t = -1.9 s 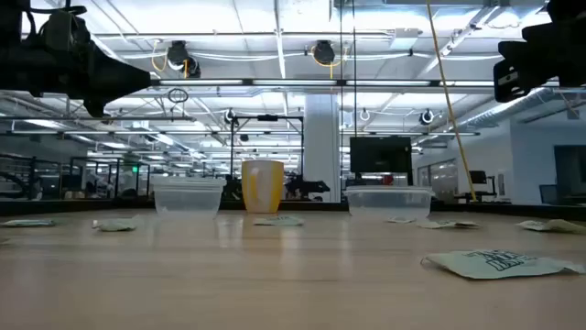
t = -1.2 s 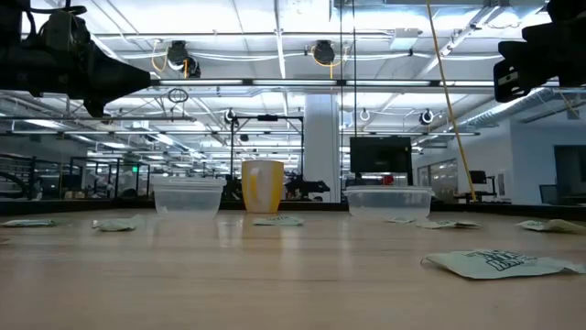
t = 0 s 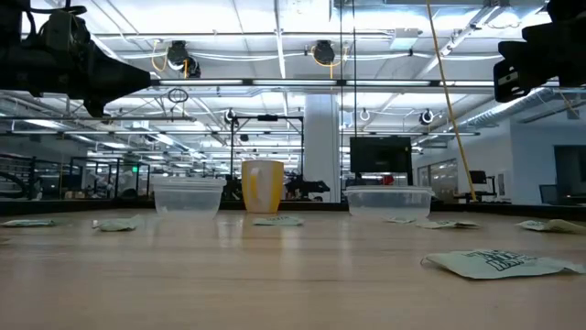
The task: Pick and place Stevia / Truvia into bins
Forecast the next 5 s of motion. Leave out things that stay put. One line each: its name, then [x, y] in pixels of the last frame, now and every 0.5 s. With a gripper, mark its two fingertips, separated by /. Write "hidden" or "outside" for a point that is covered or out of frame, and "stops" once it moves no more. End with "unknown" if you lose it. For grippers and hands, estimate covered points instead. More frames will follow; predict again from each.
robot's left gripper: [150, 81]/[149, 76] [150, 81]/[149, 76] [150, 81]/[149, 76] [150, 81]/[149, 76] [147, 70]/[146, 64] [190, 60]/[189, 55] [220, 40]/[221, 35] [223, 33]/[224, 26] [224, 37]/[225, 30] [221, 44]/[222, 38] [221, 44]/[222, 38]
robot's right gripper: [523, 58]/[504, 68] [523, 58]/[504, 68] [522, 55]/[503, 65] [522, 55]/[504, 65] [522, 54]/[503, 64] [520, 27]/[501, 40] [522, 61]/[504, 72] [514, 28]/[496, 42] [523, 153]/[505, 157] [573, 179]/[550, 181] [560, 213]/[540, 208]

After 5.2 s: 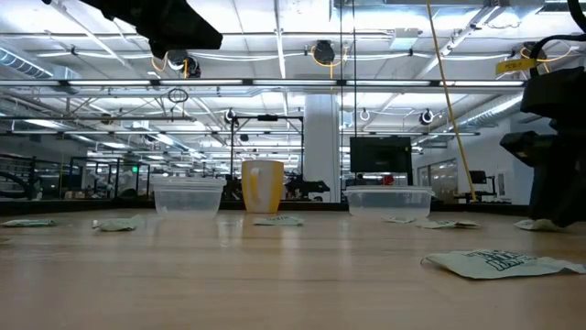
tan sweetener packet: [547, 225] [497, 172] [447, 120] [414, 104] [407, 144] [402, 178] [405, 187] [407, 195] [409, 203] stops
robot's right gripper: [556, 212]/[537, 207] [557, 226]/[540, 221] [483, 169]/[482, 169] [408, 84]/[408, 84] [399, 147]/[399, 147] [410, 166]/[410, 166] [415, 172]/[415, 172] [414, 173]/[416, 171] [384, 130]/[385, 131] [439, 162]/[433, 164] [459, 181]/[450, 182]

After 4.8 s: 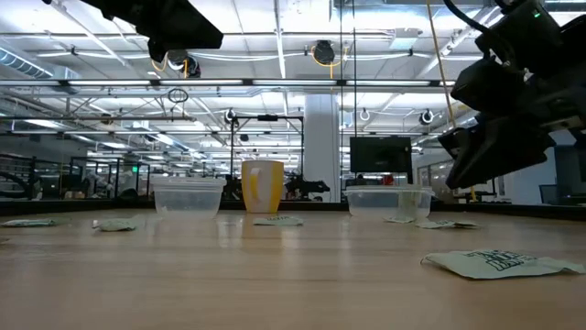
green and white Truvia packet: [29, 223] [29, 223] [29, 223] [29, 223] [29, 223] [29, 223] [29, 223] [28, 221] [27, 219] [49, 212] [71, 206]
robot's left gripper: [222, 43]/[223, 37] [219, 50]/[220, 43] [186, 76]/[184, 68] [77, 146]/[78, 142] [33, 196]/[32, 197] [29, 210]/[29, 212] [49, 204]/[44, 209] [27, 226]/[21, 234] [34, 227]/[29, 234] [37, 228]/[35, 231] [82, 215]/[82, 215]
robot's right gripper: [460, 181]/[453, 182] [461, 181]/[444, 182] [440, 159]/[424, 160] [441, 161]/[426, 162] [442, 162]/[427, 163] [442, 162]/[427, 163] [442, 162]/[426, 163] [442, 162]/[426, 162] [442, 161]/[426, 161] stops

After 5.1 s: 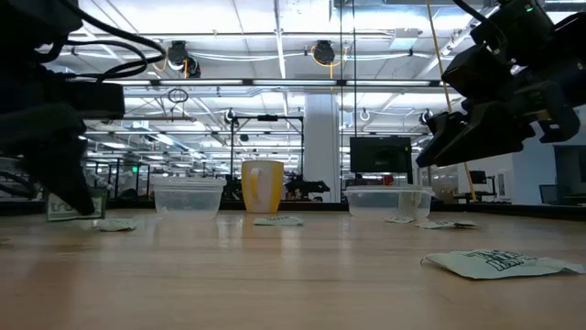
green and white Truvia packet: [75, 204] [171, 165] [206, 166] [181, 212] stops
robot's left gripper: [89, 213]/[89, 213] [201, 153]/[202, 152] [209, 162]/[213, 161] [215, 164]/[216, 163] [245, 125]/[249, 119] [198, 119]/[190, 95] [135, 188]/[131, 183] [135, 193]/[135, 192] [125, 222]/[126, 219] [140, 211]/[139, 206] [133, 218]/[133, 213]
robot's right gripper: [437, 160]/[422, 161] [434, 157]/[420, 158] [431, 152]/[417, 154] stops

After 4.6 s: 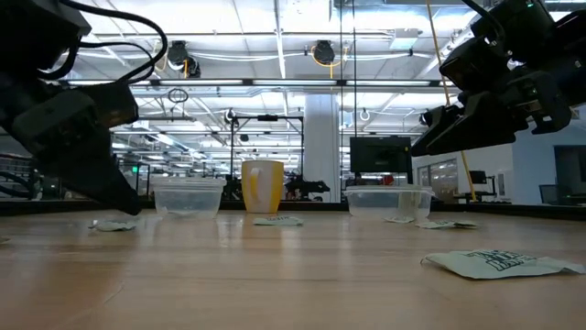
pale green sweetener packet: [116, 224] [117, 224] [117, 224] [120, 222] [125, 219] [155, 190] [182, 165] [187, 172] [188, 191] [190, 199] [190, 199]
robot's left gripper: [138, 213]/[137, 209] [132, 221]/[132, 217] [136, 235]/[136, 232] [128, 241]/[126, 241] [129, 239]/[129, 239] [168, 184]/[168, 184] [206, 127]/[206, 127] [200, 161]/[200, 161] [203, 166]/[204, 165] [201, 166]/[206, 165] [233, 115]/[234, 107]

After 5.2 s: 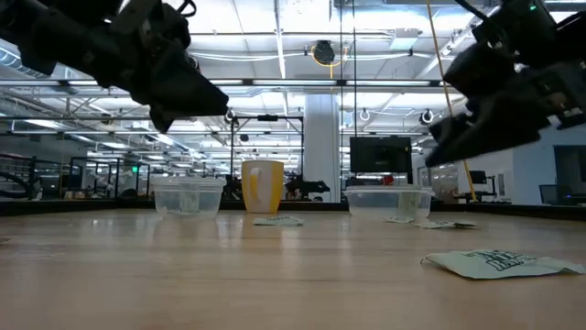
pale green Stevia packet: [447, 224] [440, 224] [424, 224] [420, 221] [395, 185] [386, 171] [391, 192] [392, 211] stops
robot's left gripper: [228, 109]/[228, 101] [227, 108]/[227, 101] [231, 111]/[231, 106] [235, 117]/[236, 113] [235, 117]/[236, 113] [235, 117]/[236, 113] [235, 117]/[236, 113] [235, 118]/[236, 113] [236, 115]/[238, 109] [240, 106]/[241, 100] [239, 107]/[241, 101]
robot's right gripper: [450, 160]/[433, 165] [460, 225]/[444, 220] [451, 236]/[438, 232] [446, 232]/[440, 231] [407, 198]/[406, 197] [392, 143]/[393, 142] [401, 169]/[403, 166] [397, 139]/[390, 144] [424, 192]/[413, 189] [407, 217]/[405, 212] [405, 221]/[404, 219]

